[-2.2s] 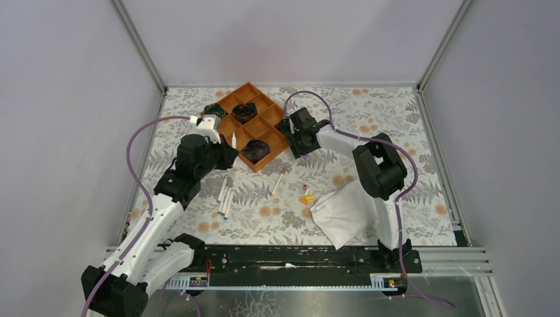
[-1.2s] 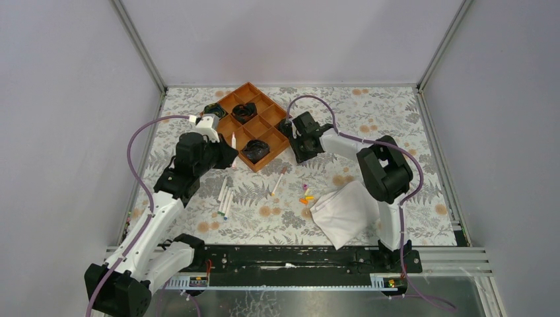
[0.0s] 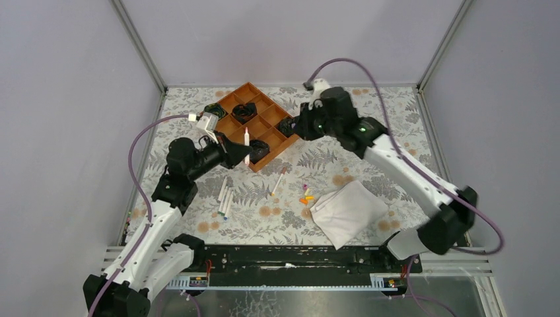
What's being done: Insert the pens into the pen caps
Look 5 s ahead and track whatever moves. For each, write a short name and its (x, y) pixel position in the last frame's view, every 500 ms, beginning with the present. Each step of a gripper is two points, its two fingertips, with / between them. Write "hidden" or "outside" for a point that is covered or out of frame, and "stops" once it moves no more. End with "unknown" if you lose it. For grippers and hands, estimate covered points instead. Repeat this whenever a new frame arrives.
white pen with purple tip: (247, 146) (256, 147) (264, 153) stops
purple pen cap: hidden (281, 123) (273, 127) (270, 129) (270, 127) stops
robot's left gripper: (250, 146)/(251, 146) (261, 147)/(261, 147) (269, 153)/(269, 153) stops
robot's right gripper: (294, 130)/(296, 129) (281, 128)/(283, 128) (272, 131)/(274, 131) (270, 132)/(272, 132) stops

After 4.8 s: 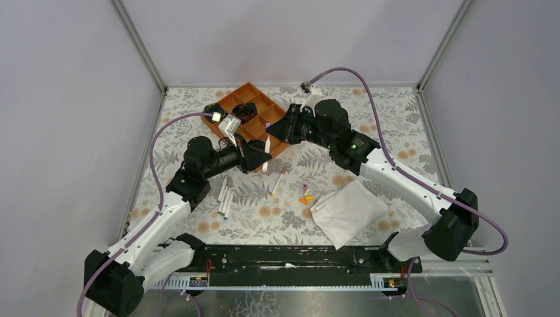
white pen with purple tip: (266, 154) (266, 154) (266, 154) (266, 154) (268, 153) (267, 153) (266, 155) (267, 159) (268, 162) stops
purple pen cap: (267, 125) (267, 125) (267, 126) (268, 130) (269, 132) (269, 134) (269, 137) (270, 142) hidden hidden hidden
robot's left gripper: (270, 154)/(271, 154) (270, 154)/(271, 154) (270, 153)/(271, 154) (270, 152)/(270, 153) (270, 151)/(271, 151) (270, 149)/(271, 150) (271, 156)/(272, 157) (273, 160)/(273, 161) (274, 161)/(274, 162) stops
robot's right gripper: (268, 129)/(269, 129) (268, 129)/(270, 129) (268, 129)/(270, 129) (268, 133)/(269, 132) (268, 135)/(270, 135) (268, 142)/(278, 139) (274, 137)/(286, 131) (266, 140)/(274, 134) (266, 141)/(266, 141) (266, 147)/(266, 146) (267, 148)/(267, 147)

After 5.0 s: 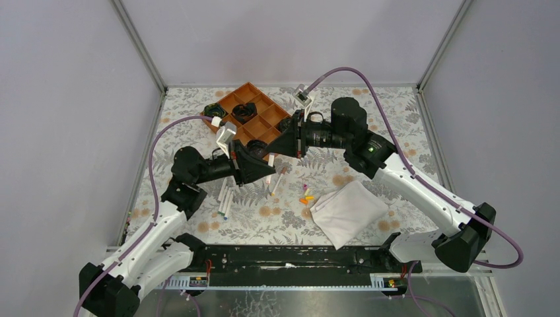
white pen with purple tip: (270, 166) (270, 169) (270, 174) (269, 175) (268, 176) (268, 178) (267, 180) (265, 180) (263, 180) (263, 181) (260, 174)
robot's left gripper: (275, 165)/(275, 165) (275, 167)/(275, 168) (275, 172)/(275, 173) (274, 171)/(274, 172) (273, 174)/(273, 175) (272, 175)/(272, 176) (271, 177)/(271, 178) (269, 178)/(269, 178) stops
robot's right gripper: (267, 148)/(267, 147) (266, 151)/(267, 151) (268, 158)/(269, 157) (268, 157)/(268, 157) (266, 162)/(267, 161) (265, 163)/(265, 163) (264, 165)/(264, 165) (262, 167)/(262, 167) (262, 167)/(262, 167) (264, 169)/(264, 169) (262, 175)/(267, 171)

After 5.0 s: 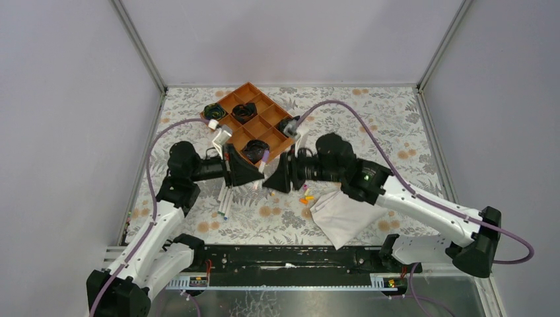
white pen with purple tip: (260, 173) (256, 165) (266, 175) (277, 185) (280, 189) stops
purple pen cap: (265, 156) (260, 147) (271, 160) (281, 173) (286, 179) stops
white pen with orange tip: (222, 189) (222, 189) (222, 189) (222, 189) (222, 189) (222, 189) (222, 189) (222, 189) (222, 188) hidden (274, 177)
robot's left gripper: (264, 172)/(264, 173) (260, 164)/(261, 164) (277, 190)/(278, 191) (277, 189)/(279, 189) (272, 181)/(279, 183) (222, 180)/(227, 178) (219, 184)/(223, 182) (218, 187)/(221, 185) (218, 186)/(220, 185) (219, 175)/(221, 174) (271, 172)/(272, 173)
robot's right gripper: (263, 184)/(269, 178) (286, 190)/(303, 177) (308, 193)/(328, 187) (309, 193)/(328, 188) (309, 192)/(328, 188) (310, 192)/(329, 188) (309, 192)/(328, 187) (310, 193)/(329, 189) (310, 194)/(329, 189) (309, 194)/(327, 189) (298, 188)/(314, 183)

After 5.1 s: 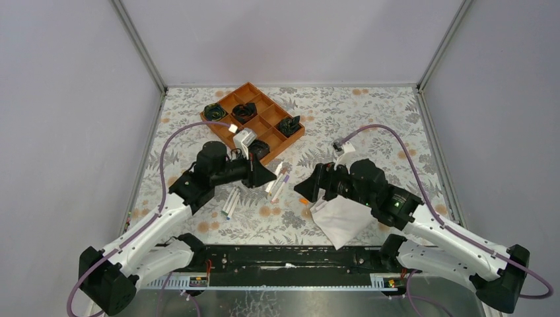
white pen with orange tip: (274, 177) (278, 187) (279, 188) (280, 188) (279, 187) (256, 166) (241, 152) stops
robot's left gripper: (275, 175)/(276, 175) (284, 186)/(285, 187) (285, 187)/(286, 188) (285, 187)/(287, 190) (288, 189)/(288, 190) (251, 155)/(252, 155) (244, 153)/(245, 153) stops
robot's right gripper: (295, 187)/(311, 181) (286, 180)/(297, 178) (286, 181)/(288, 181) (286, 181)/(286, 181) (285, 181)/(288, 180) (301, 192)/(309, 190) (297, 205)/(307, 200) (293, 199)/(303, 194) (293, 201)/(302, 196) (290, 203)/(299, 197) (292, 211)/(301, 205)

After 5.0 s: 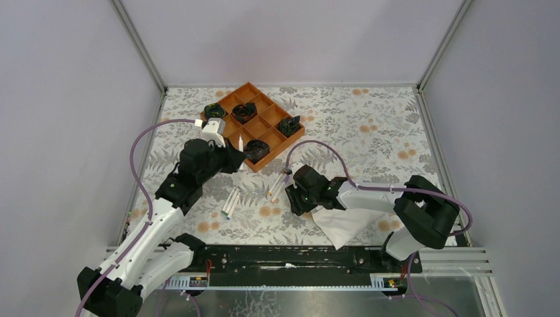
white pen with orange tip: (241, 152) (241, 152) (241, 152) (241, 152) (240, 152) (246, 156) (260, 166) (268, 172) stops
robot's left gripper: (244, 153)/(245, 153) (244, 153)/(245, 153) (244, 153)/(244, 153) (244, 153)/(244, 153) (243, 153)/(244, 153) (245, 154)/(246, 154) (268, 167)/(268, 167) (274, 174)/(275, 175) stops
robot's right gripper: (292, 210)/(300, 205) (295, 212)/(303, 208) (299, 202)/(307, 199) (302, 204)/(309, 202) (303, 205)/(307, 203) (303, 197)/(303, 197) (288, 154)/(288, 154) (279, 141)/(279, 141) (274, 141)/(274, 141) stops

